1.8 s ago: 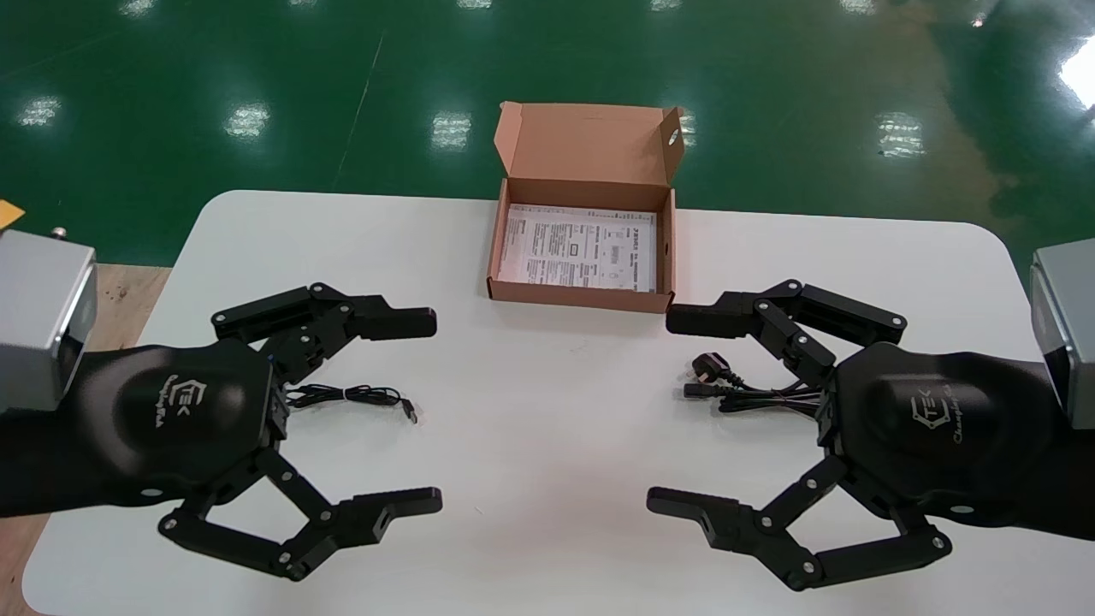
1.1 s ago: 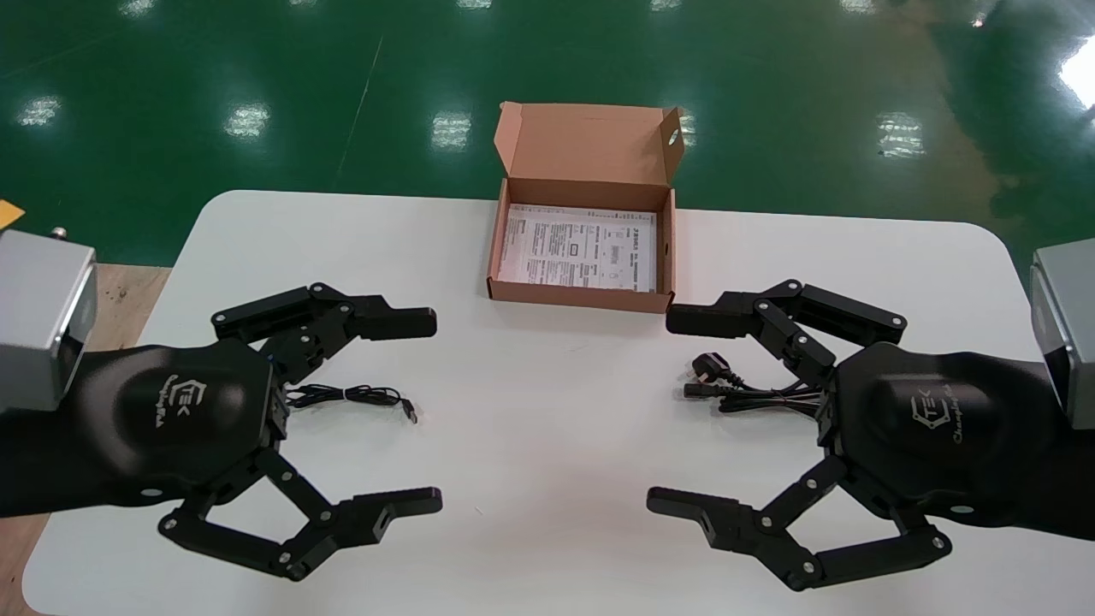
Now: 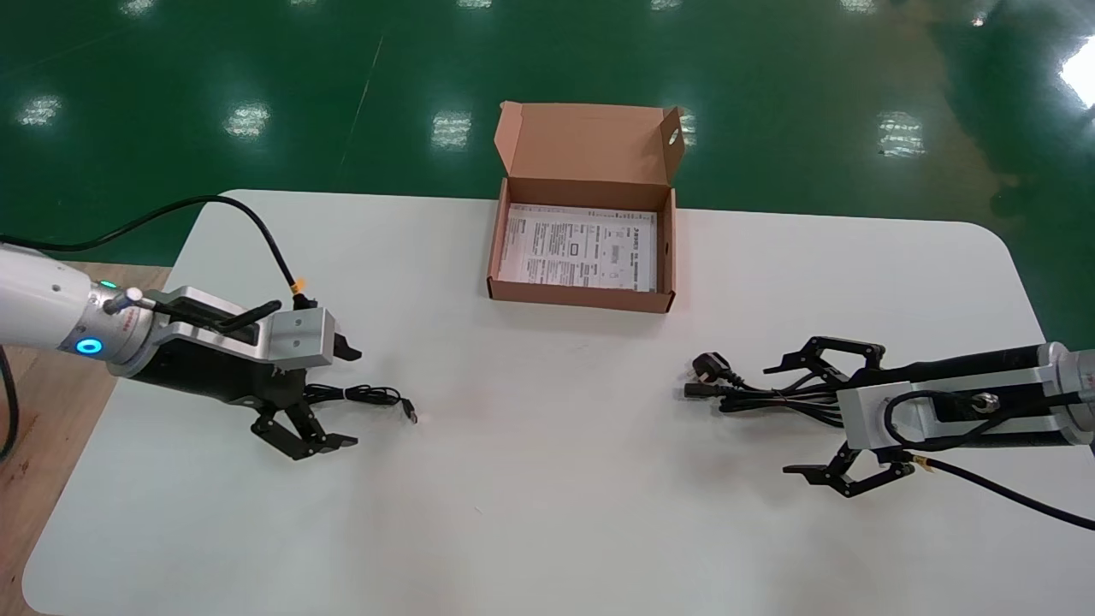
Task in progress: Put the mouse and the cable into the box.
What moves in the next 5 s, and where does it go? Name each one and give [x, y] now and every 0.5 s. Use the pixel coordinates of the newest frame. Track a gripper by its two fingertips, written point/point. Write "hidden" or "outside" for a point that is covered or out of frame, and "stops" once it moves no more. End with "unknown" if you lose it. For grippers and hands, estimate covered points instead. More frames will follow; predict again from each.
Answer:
black wired mouse: [296, 344] [296, 344] [296, 344] [296, 344] [296, 344] [301, 327] [304, 223] [342, 102] [425, 110] [461, 145] [497, 179]
black power cable: [773, 388] [773, 388] [773, 388] [773, 388] [771, 384] [770, 343] [720, 242] [620, 181] [591, 201] [597, 216] [602, 231]
robot's left gripper: [341, 439]/[349, 371] [326, 434]/[333, 369] [320, 429]/[325, 365] [322, 426]/[327, 368] [329, 417]/[332, 379] [332, 382]/[333, 369] [328, 186]/[327, 180] outside outside [455, 22]/[455, 15] [552, 97]/[551, 92]
robot's right gripper: [795, 450]/[779, 375] [796, 429]/[783, 360] [802, 403]/[795, 338] [800, 401]/[794, 342] [794, 391]/[790, 352] [790, 362]/[789, 348] [751, 219]/[751, 210] [641, 181]/[640, 172] [610, 210]/[609, 202] [653, 201]/[653, 183] [822, 153]/[837, 106]

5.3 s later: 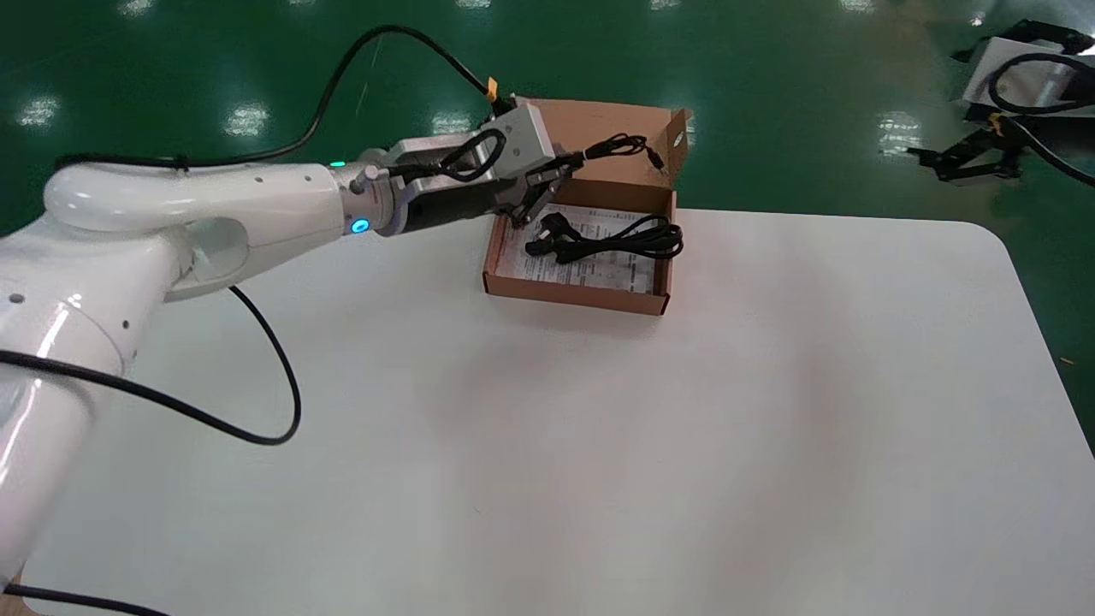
black wired mouse: [518, 200] [521, 208] [523, 215] stops
robot's left gripper: [575, 163]/[573, 158] [588, 230]/[585, 226] [555, 226]/[552, 223] [557, 228]/[548, 222] [563, 232]/[538, 214] [543, 244]/[506, 205] [497, 300]/[466, 227] [437, 453]/[428, 323] [415, 523]/[417, 370] [419, 506]/[419, 359] [420, 501]/[419, 356]
robot's right gripper: [923, 142]/[953, 75] [993, 162]/[1033, 83] [1005, 181]/[1042, 102] [981, 188]/[1019, 111] [878, 195]/[920, 122] [785, 215]/[828, 143] [718, 271]/[756, 189] [677, 420]/[696, 298] [675, 500]/[682, 352] [675, 479]/[685, 338] [675, 473]/[686, 335]

